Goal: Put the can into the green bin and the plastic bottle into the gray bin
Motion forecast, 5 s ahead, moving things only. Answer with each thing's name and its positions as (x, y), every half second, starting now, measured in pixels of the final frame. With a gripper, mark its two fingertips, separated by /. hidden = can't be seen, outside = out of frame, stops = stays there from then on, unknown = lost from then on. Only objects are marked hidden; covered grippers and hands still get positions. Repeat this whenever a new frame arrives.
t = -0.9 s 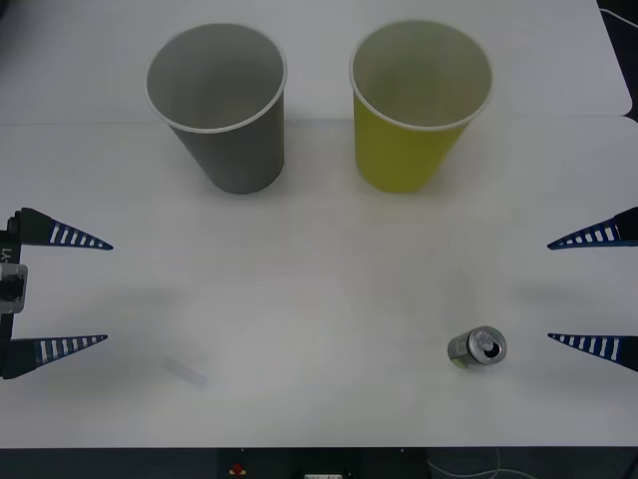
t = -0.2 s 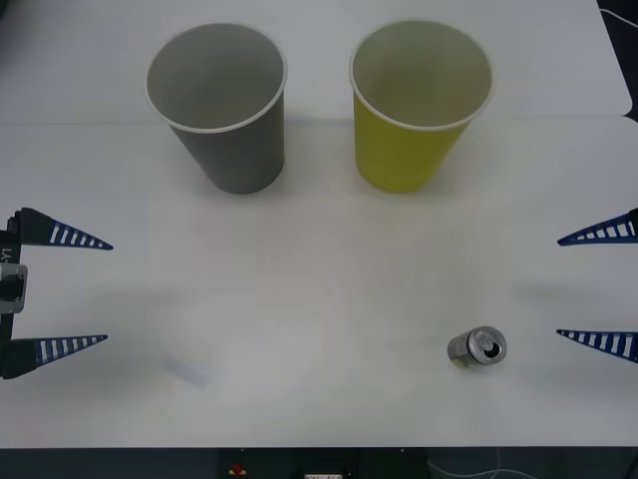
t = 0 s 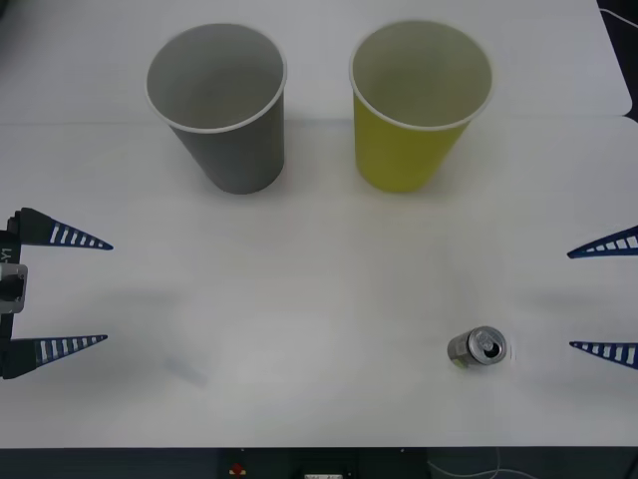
drink can: (477, 347) (477, 347) (477, 347) (477, 347) (477, 347) (477, 347) (477, 347) (486, 350) (493, 331) (499, 310) (510, 273)
robot's right gripper: (575, 345)/(570, 264) (585, 361)/(582, 281) (571, 378)/(573, 302) (536, 386)/(542, 317) (502, 382)/(510, 317) (473, 381)/(483, 316) (461, 375)/(471, 323) (466, 352)/(467, 347) (466, 345)/(467, 342) (474, 322)/(475, 319) (484, 275)/(485, 272)

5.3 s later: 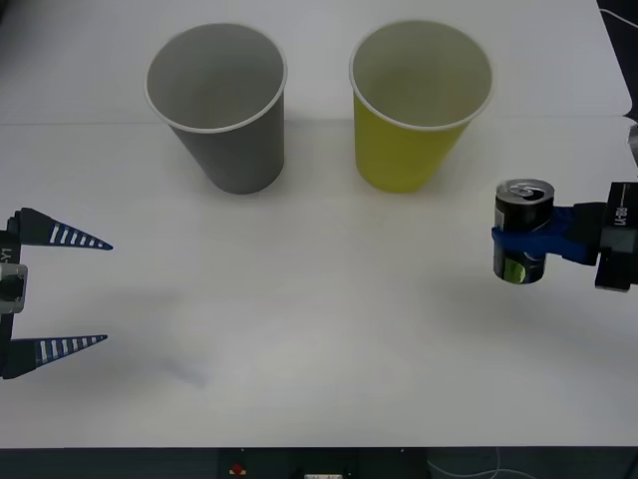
drink can: (522, 232) (538, 136) (502, 64) (462, 48) (437, 56) (390, 118) hidden hidden (403, 125) stops
robot's right gripper: (493, 230)/(494, 227) (511, 136)/(513, 135) (477, 69)/(479, 68) (441, 54)/(443, 52) (421, 55)/(432, 46) (403, 69)/(447, 33) (436, 76)/(474, 35) (488, 149)/(513, 84) (533, 234)/(545, 153) (562, 285)/(566, 200) (578, 317)/(576, 232)

